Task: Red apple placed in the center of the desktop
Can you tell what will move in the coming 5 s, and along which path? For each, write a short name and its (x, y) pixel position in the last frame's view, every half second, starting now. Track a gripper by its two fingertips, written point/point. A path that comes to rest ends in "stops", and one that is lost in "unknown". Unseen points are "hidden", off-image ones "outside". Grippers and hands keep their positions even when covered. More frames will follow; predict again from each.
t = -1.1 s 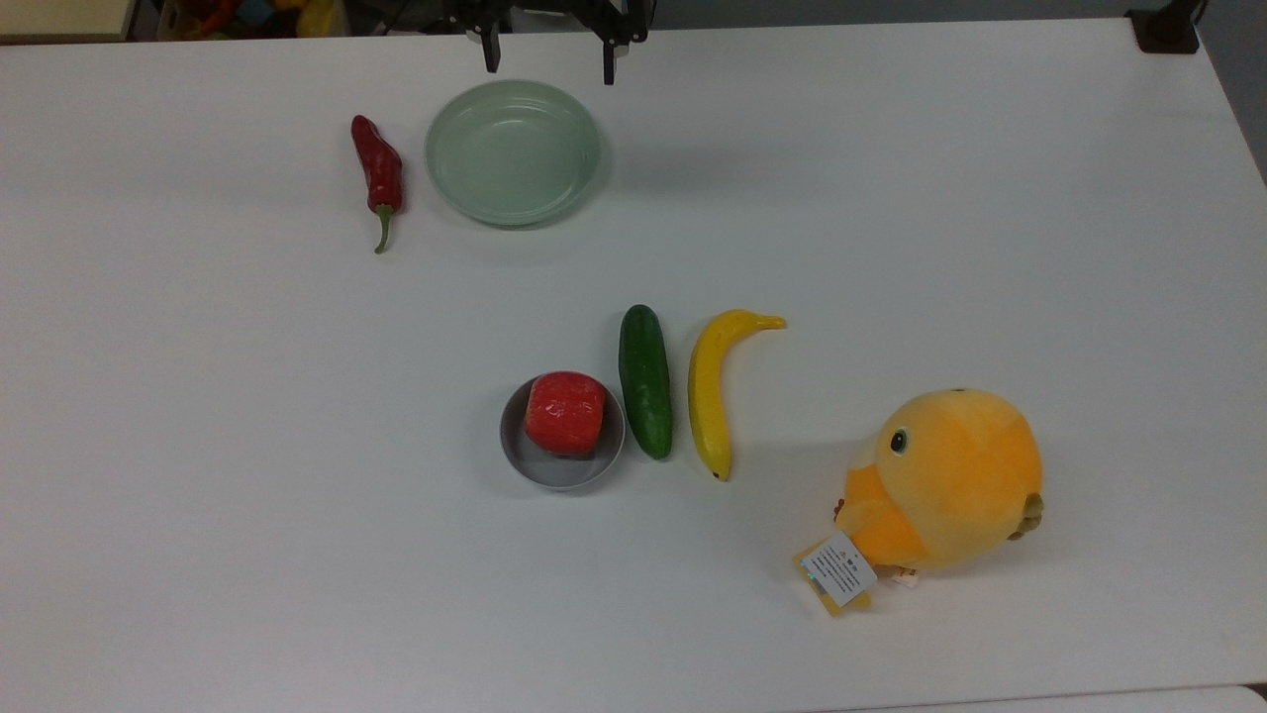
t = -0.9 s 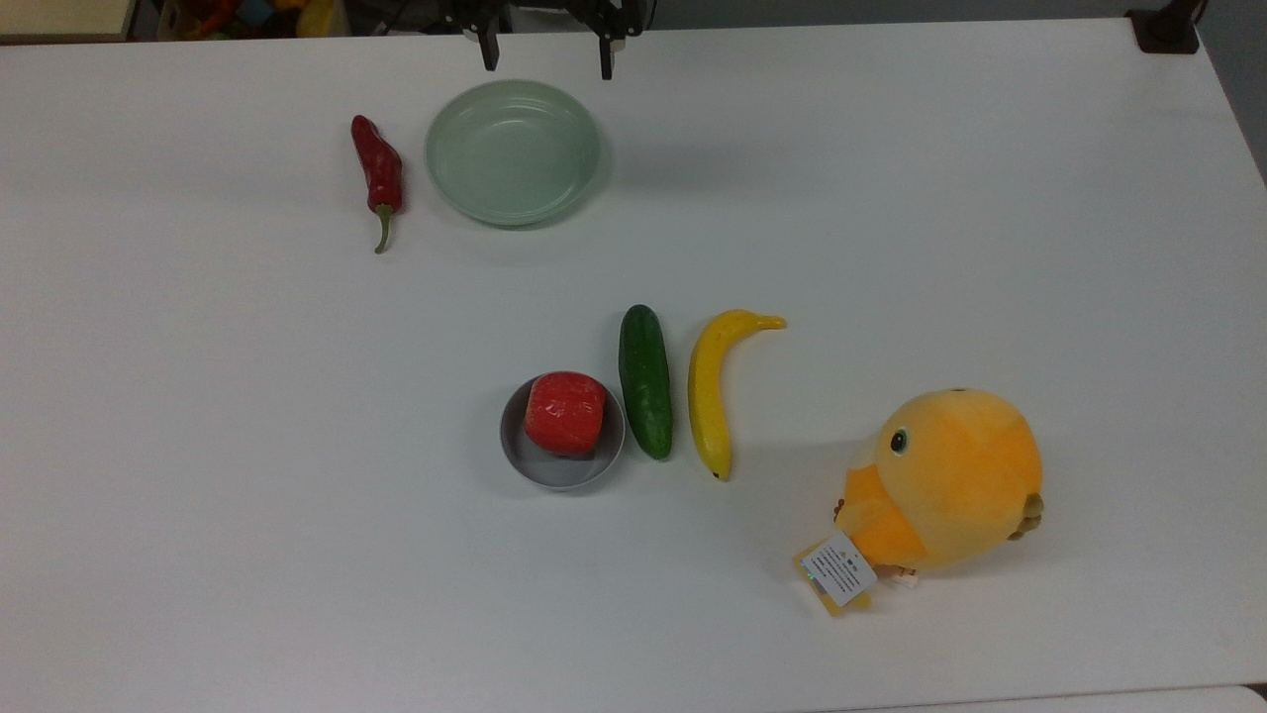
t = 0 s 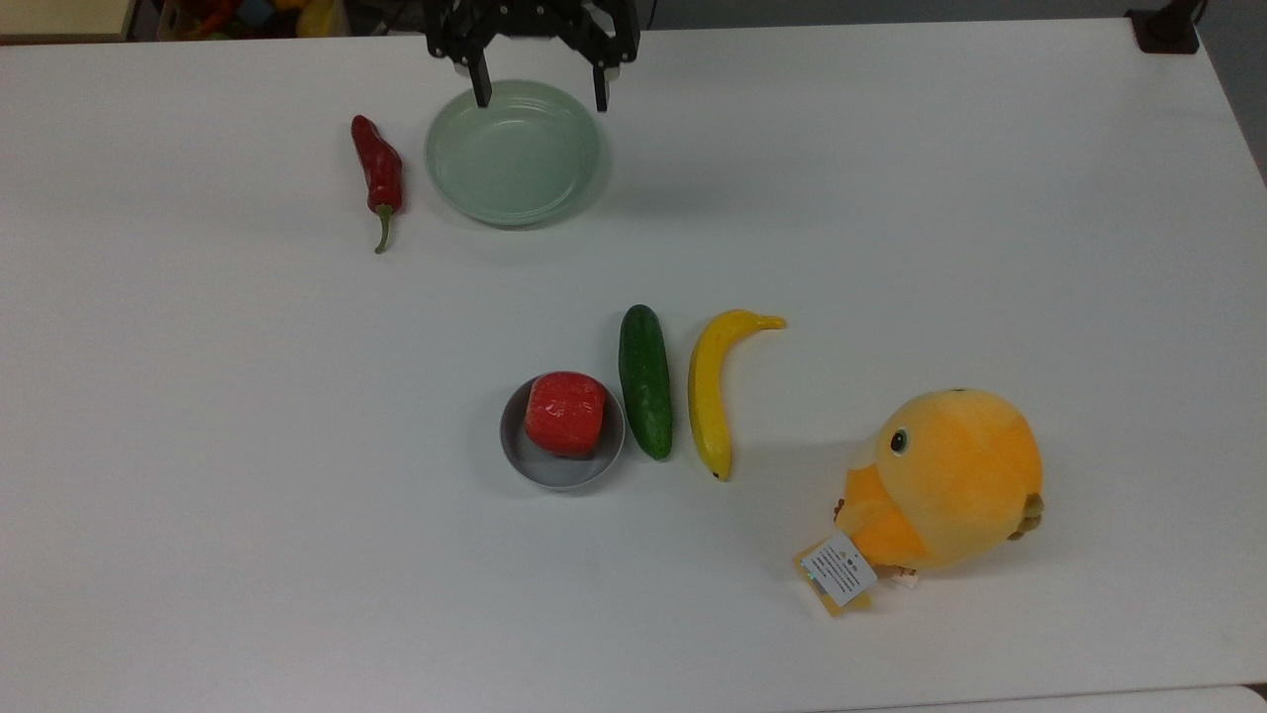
red apple: (566, 414) (566, 414) (566, 414) (566, 414) (566, 414) (563, 415) (557, 418) (539, 380) (505, 294) (527, 225) (533, 250)
gripper: (489, 105)/(597, 108) (490, 223)/(595, 228) (517, 323)/(617, 327) (523, 365)/(618, 368) (518, 377)/(610, 380) (517, 407)/(608, 410) (521, 415)/(591, 417) (488, 412)/(563, 417) (462, 298)/(543, 294) (488, 233)/(561, 223) (496, 259)/(563, 246)

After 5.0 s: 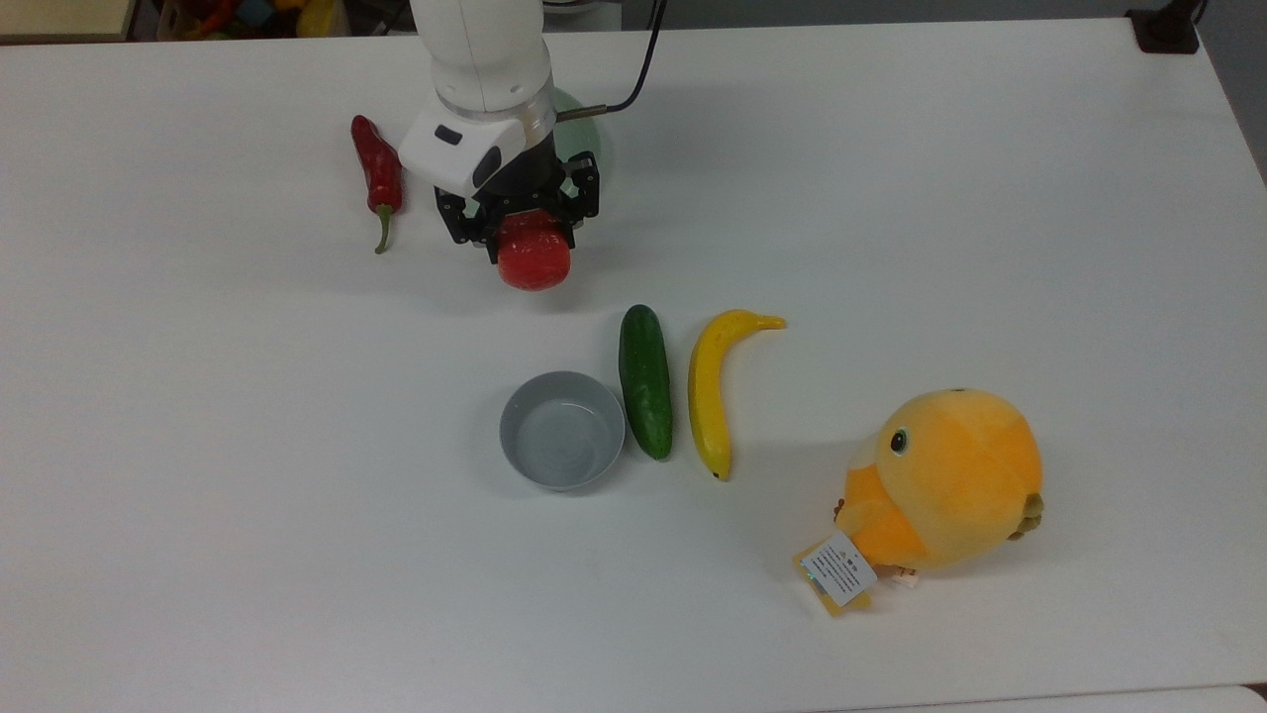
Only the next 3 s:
gripper: (496, 258)/(563, 245) (511, 270)/(574, 255) (500, 269)/(582, 250) (488, 263)/(575, 247) (464, 196)/(564, 208) (468, 64)/(572, 80) (493, 72)/(598, 79)

